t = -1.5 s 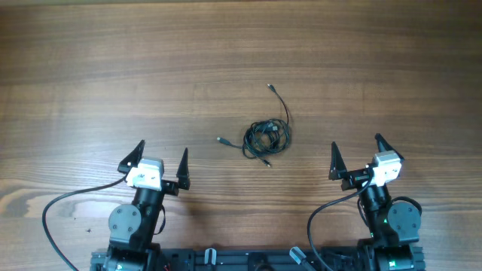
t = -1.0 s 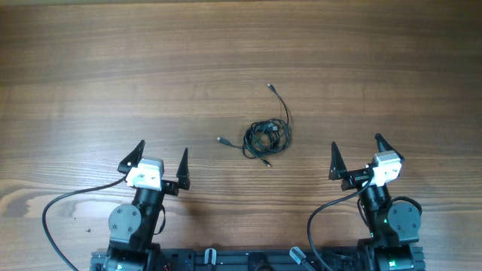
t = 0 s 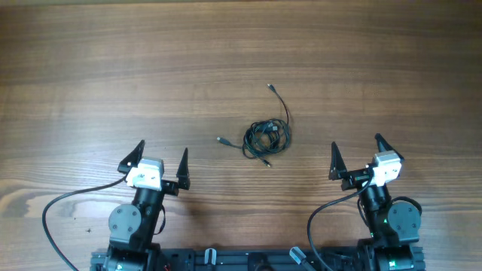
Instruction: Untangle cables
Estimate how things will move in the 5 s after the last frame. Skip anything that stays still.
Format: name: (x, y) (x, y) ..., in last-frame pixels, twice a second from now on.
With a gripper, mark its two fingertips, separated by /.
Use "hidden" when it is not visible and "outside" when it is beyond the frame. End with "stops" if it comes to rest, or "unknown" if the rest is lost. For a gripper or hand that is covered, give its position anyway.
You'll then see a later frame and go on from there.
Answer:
thick black USB cable: (262, 140) (262, 140) (262, 140) (262, 140) (262, 140) (262, 140) (262, 140) (262, 140) (263, 140) (262, 142) (252, 145)
long thin black cable: (273, 129) (273, 129) (273, 129) (273, 129) (273, 129) (273, 129) (273, 129) (273, 129) (273, 129) (272, 132) (264, 137)
short thin black cable: (265, 141) (265, 141) (265, 141) (265, 141) (265, 141) (265, 141) (265, 141) (265, 141) (265, 141) (262, 144) (251, 147)
robot's left gripper: (145, 142)/(185, 149) (145, 141)/(186, 149) (147, 146)/(185, 148) (152, 135)/(190, 135) (156, 140)/(193, 140) (192, 132)/(227, 136) (189, 138)/(226, 138) (224, 140)/(249, 127) (244, 149)/(258, 144) (247, 147)/(252, 145) (248, 137)/(249, 136)
robot's right gripper: (334, 143)/(375, 135) (334, 143)/(375, 135) (334, 143)/(375, 135) (334, 143)/(375, 135) (334, 143)/(375, 135) (329, 147)/(369, 138) (322, 140)/(358, 135) (312, 142)/(345, 138) (311, 142)/(344, 138) (311, 142)/(344, 138) (304, 134)/(327, 134)

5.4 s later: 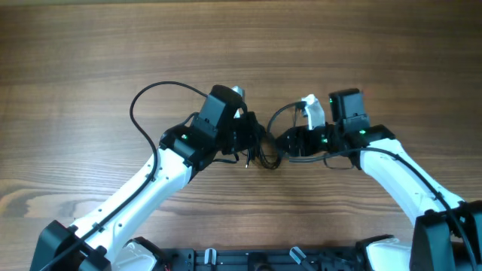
thick black USB cable: (259, 146) (260, 149) (259, 143) (251, 148) (222, 143) (206, 139) (249, 153) (260, 157) (260, 157) (260, 158) (261, 153)
long thin black cable: (271, 139) (272, 141) (275, 139) (276, 143) (271, 142) (249, 140) (269, 145) (276, 147) stops
short thin black cable: (255, 148) (256, 150) (254, 145) (238, 150) (200, 142) (184, 140) (236, 157) (249, 162) stops
robot's left gripper: (264, 131)/(264, 130) (242, 144)/(262, 136) (256, 132)/(256, 132) (241, 148)/(241, 148) (190, 135)/(190, 135) (162, 128)/(162, 127) (228, 134)/(241, 131) (217, 137)/(238, 132) (240, 162)/(258, 161) (249, 159)/(250, 159) (251, 148)/(252, 148)
robot's right gripper: (276, 142)/(291, 138) (279, 137)/(301, 133) (277, 137)/(296, 135) (311, 146)/(312, 147) (339, 140)/(339, 140) (358, 116)/(365, 119) (325, 125)/(339, 129) (290, 138)/(303, 137) (288, 142)/(302, 143) (288, 141)/(302, 142) (279, 147)/(291, 147)

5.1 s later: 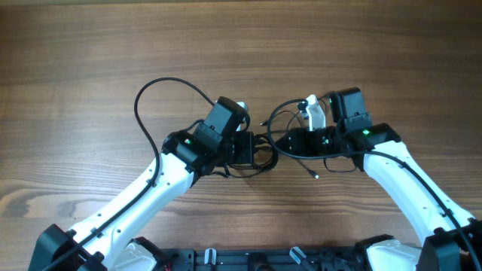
thick black USB cable: (261, 152) (261, 151) (259, 151) (255, 148) (255, 147) (255, 146) (255, 146) (248, 144) (240, 140) (243, 142) (244, 145)
long thin black cable: (277, 145) (277, 144) (276, 144) (274, 143) (274, 142) (274, 142) (274, 142) (269, 140) (259, 133) (256, 128) (258, 129)
short thin black cable: (248, 160) (248, 159) (243, 159) (238, 158) (239, 156) (240, 155) (240, 155) (233, 152) (225, 149) (230, 154) (233, 158)
robot's left gripper: (251, 148)/(252, 148) (252, 149)/(252, 149) (226, 147)/(227, 147) (224, 144)/(236, 142) (216, 142)/(230, 137) (219, 156)/(236, 151) (220, 149)/(235, 145) (237, 148)/(239, 147) (204, 136)/(204, 136) (226, 148)/(226, 148) (223, 152)/(223, 152)
robot's right gripper: (276, 146)/(288, 144) (273, 152)/(274, 152) (262, 152)/(262, 152) (258, 148)/(259, 148) (259, 146)/(259, 146) (258, 144)/(258, 144) (258, 144)/(258, 144) (256, 143)/(256, 143) (276, 139)/(289, 144) (248, 149)/(253, 147) (264, 142)/(267, 143)

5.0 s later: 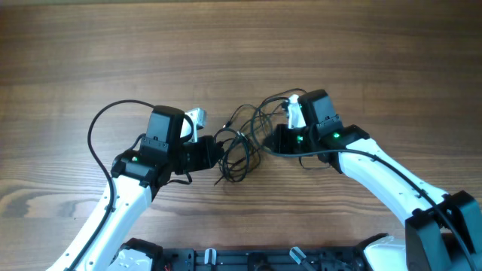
thick black USB cable: (244, 145) (247, 148) (252, 148) (253, 149) (253, 149) (253, 149) (252, 148) (250, 148) (251, 147) (255, 146) (248, 149)
short thin black cable: (233, 158) (237, 161) (242, 166) (242, 166) (242, 166) (242, 166) (241, 164) (239, 161) (240, 161) (241, 165) (234, 162)
robot's left gripper: (223, 152)/(223, 152) (229, 150)/(231, 150) (222, 152)/(229, 151) (243, 170)/(262, 169) (236, 155)/(255, 153) (245, 156)/(246, 156) (250, 149)/(250, 149) (227, 155)/(227, 155) (244, 151)/(244, 151) (231, 152)/(231, 152) (206, 153)/(226, 147)
robot's right gripper: (264, 142)/(267, 143) (246, 147)/(250, 146) (269, 147)/(277, 146) (287, 149)/(297, 150) (288, 149)/(298, 150) (288, 149)/(298, 150) (260, 153)/(267, 151) (278, 147)/(278, 147) (256, 148)/(261, 147) (276, 148)/(276, 148) (248, 163)/(248, 162)

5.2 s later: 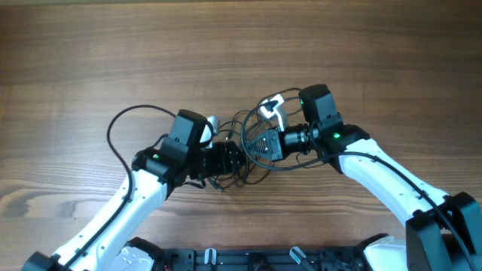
thick black USB cable: (245, 151) (245, 148) (243, 146) (234, 144) (224, 142) (227, 146) (229, 149) (230, 150) (232, 150) (237, 149) (237, 148)
long thin black cable: (261, 131) (261, 131) (258, 130) (251, 130) (242, 131) (245, 134) (247, 137) (247, 138) stops
short thin black cable: (231, 160) (232, 155) (229, 150) (219, 145) (208, 148) (211, 155) (215, 163) (214, 164) (215, 165) (223, 166) (225, 166)
robot's left gripper: (222, 164)/(245, 159) (232, 164)/(254, 162) (247, 165)/(257, 165) (212, 145)/(213, 145) (214, 144)/(215, 144) (213, 144)/(216, 144) (210, 153)/(214, 152) (216, 168)/(229, 165) (176, 174)/(197, 165) (237, 174)/(254, 173) (244, 172)/(263, 179)
robot's right gripper: (245, 148)/(245, 148) (251, 133)/(251, 133) (244, 130)/(244, 130) (262, 138)/(268, 140) (246, 148)/(253, 150) (232, 151)/(239, 153) (231, 155)/(242, 153) (242, 156)/(256, 155) (254, 160)/(272, 157) (294, 159)/(316, 164) (298, 156)/(320, 161)

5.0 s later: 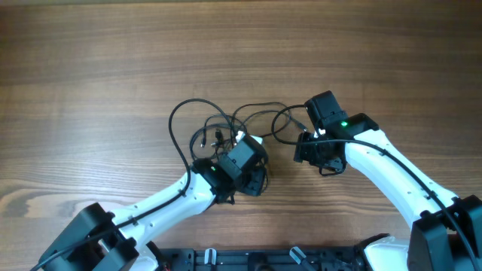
long thin black cable: (251, 138) (251, 136) (250, 135) (249, 135) (247, 116) (250, 101) (285, 78) (344, 67) (377, 99) (369, 111) (361, 123)
short thin black cable: (225, 166) (223, 162) (219, 159) (208, 155) (203, 157) (198, 160) (193, 165) (191, 169) stops
robot's left gripper: (244, 172)/(263, 179) (247, 172)/(252, 174) (222, 145)/(225, 145) (181, 133)/(182, 132) (171, 141)/(176, 139) (157, 144)/(177, 136) (149, 131)/(177, 114) (169, 152)/(197, 136) stops
robot's right gripper: (298, 156)/(320, 161) (298, 156)/(320, 161) (274, 156)/(293, 155) (259, 172)/(274, 165) (264, 166)/(264, 166) (279, 79)/(279, 79) (290, 61)/(290, 61) outside (468, 66)/(468, 66) (379, 87)/(414, 108) (338, 144)/(360, 152)

